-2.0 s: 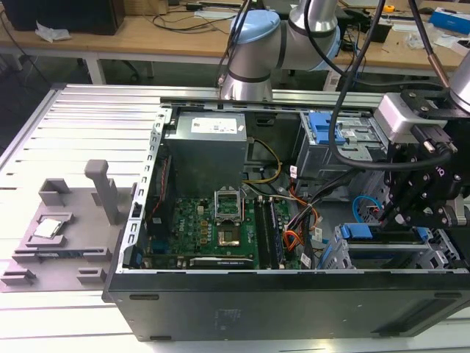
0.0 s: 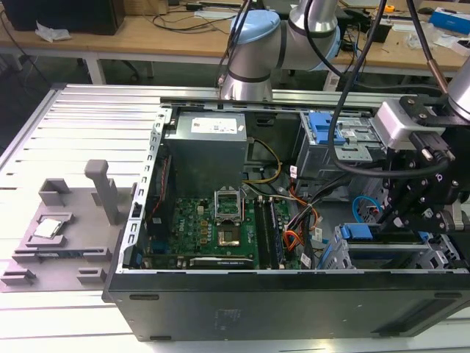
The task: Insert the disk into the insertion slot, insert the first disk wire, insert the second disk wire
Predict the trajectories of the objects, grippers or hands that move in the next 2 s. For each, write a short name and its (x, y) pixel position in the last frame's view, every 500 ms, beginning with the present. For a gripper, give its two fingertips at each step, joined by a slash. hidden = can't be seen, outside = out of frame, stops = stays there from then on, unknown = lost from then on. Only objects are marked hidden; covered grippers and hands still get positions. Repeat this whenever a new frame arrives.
gripper: (382, 222)/(384, 226) (382, 221)/(385, 228) (383, 217)/(388, 226) (393, 205)/(398, 214) (405, 187)/(408, 192)

